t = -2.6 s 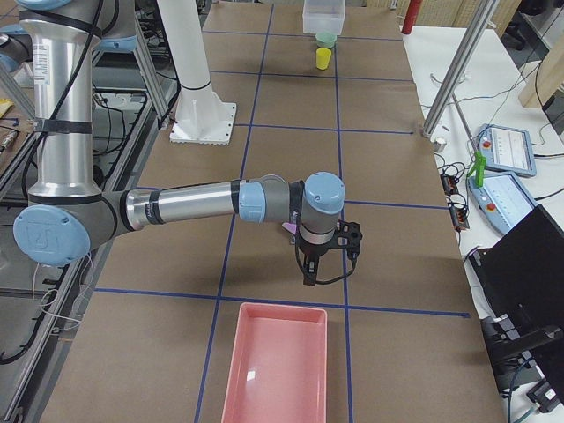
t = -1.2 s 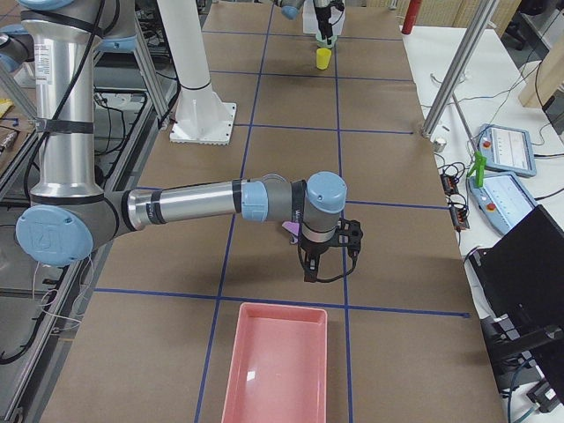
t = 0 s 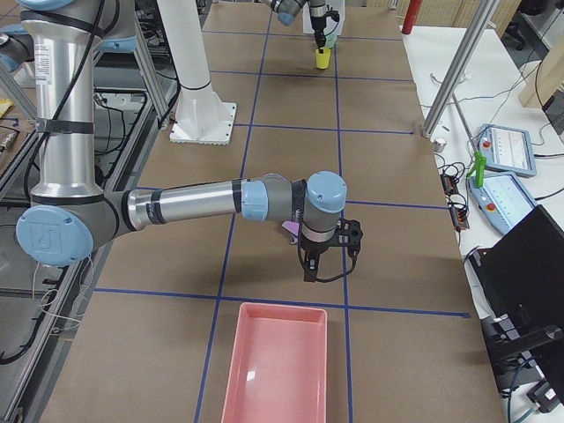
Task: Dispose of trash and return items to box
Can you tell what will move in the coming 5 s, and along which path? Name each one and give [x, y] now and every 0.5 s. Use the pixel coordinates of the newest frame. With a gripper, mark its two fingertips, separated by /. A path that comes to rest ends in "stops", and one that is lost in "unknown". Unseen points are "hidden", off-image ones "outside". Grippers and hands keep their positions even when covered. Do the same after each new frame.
yellow cup: [323, 58] [323, 43] [325, 21] [326, 4] [325, 2] [324, 0] [321, 2] [317, 4] stops
left gripper: [309, 281]/[310, 272] [310, 279]/[311, 271] [309, 276]/[310, 268] [307, 273]/[308, 265] [307, 271]/[308, 262] [307, 268]/[308, 260] [306, 267]/[307, 258] stops
right gripper: [321, 53]/[321, 49] [322, 37]/[321, 34] outside outside outside outside outside outside outside outside outside

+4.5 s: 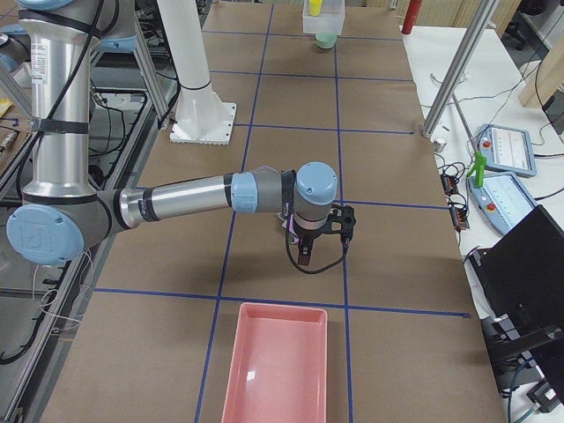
pale green bowl: [326, 40] [326, 40] [326, 40] [326, 40] [326, 40] [326, 40] [327, 42] [328, 36] [329, 21] [330, 6] [329, 3]
right gripper: outside outside outside [338, 18]/[330, 13] [332, 28]/[325, 22] [326, 36]/[320, 31] [325, 37]/[322, 34] [324, 37]/[323, 35] outside outside outside

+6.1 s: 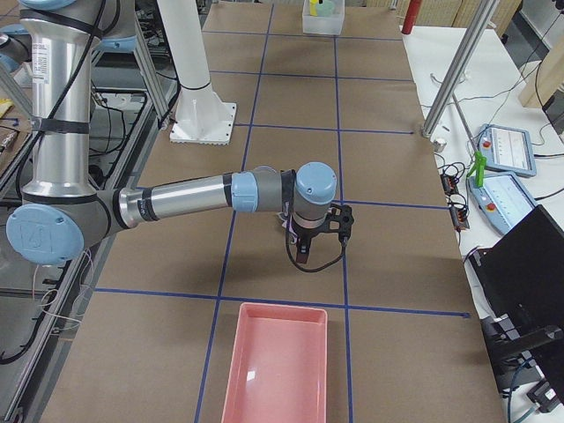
left gripper: [301, 263]/[302, 254] [302, 259]/[303, 251] [302, 256]/[303, 247] [302, 250]/[303, 242] [301, 243]/[302, 234] [301, 235]/[302, 227] [304, 231]/[305, 224] [309, 228]/[309, 222] stops

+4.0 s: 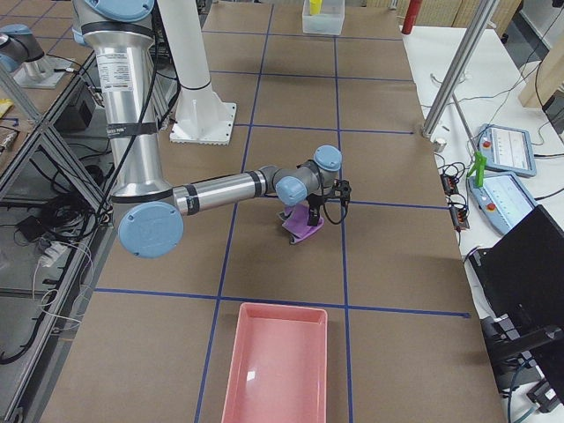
purple cloth: [300, 223] [302, 226] [303, 229] [304, 233] [290, 279] [276, 325] [266, 360] [269, 362] [271, 364] stops
left gripper: [313, 225]/[313, 219] [312, 225]/[312, 220] [311, 225]/[311, 221] [310, 225]/[310, 221] [298, 278]/[299, 274] [286, 331]/[287, 327] [279, 367]/[280, 362] [283, 356]/[284, 349] [287, 346]/[288, 337] [290, 334]/[291, 323] [290, 319]/[290, 310]

